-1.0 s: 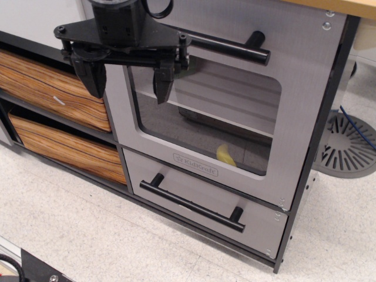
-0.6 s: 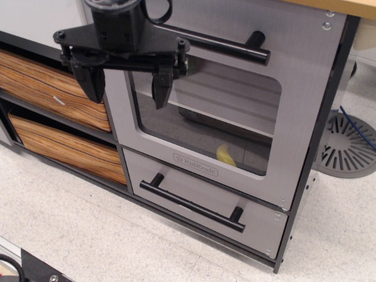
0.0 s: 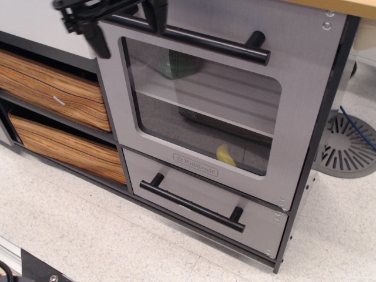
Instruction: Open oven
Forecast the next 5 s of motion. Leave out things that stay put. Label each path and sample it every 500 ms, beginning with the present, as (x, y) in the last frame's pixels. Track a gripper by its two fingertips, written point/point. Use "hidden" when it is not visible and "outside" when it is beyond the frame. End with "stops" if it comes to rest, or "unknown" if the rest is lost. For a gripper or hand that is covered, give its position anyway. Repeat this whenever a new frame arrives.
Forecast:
silver oven door with window and black handle: (208, 90) (208, 90) (208, 90) (200, 94) (193, 97) (186, 101) (183, 105) (184, 104) (185, 102) (184, 103) (182, 106)
black robot gripper: (107, 58)/(159, 35) (124, 51)/(161, 18) (131, 61)/(162, 32) (123, 69)/(159, 38) (115, 78)/(157, 45) (85, 92)/(138, 70) (46, 126)/(98, 132) (0, 101)/(28, 108) outside outside (59, 76)/(112, 80)

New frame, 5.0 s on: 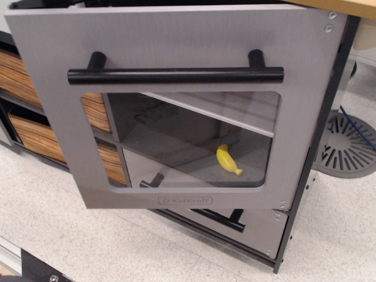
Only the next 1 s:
silver oven door with window and black handle: (182, 106) (177, 123) (172, 140)
black robot gripper: (59, 76)/(112, 80) (103, 92)/(156, 96) (148, 107)/(200, 112)

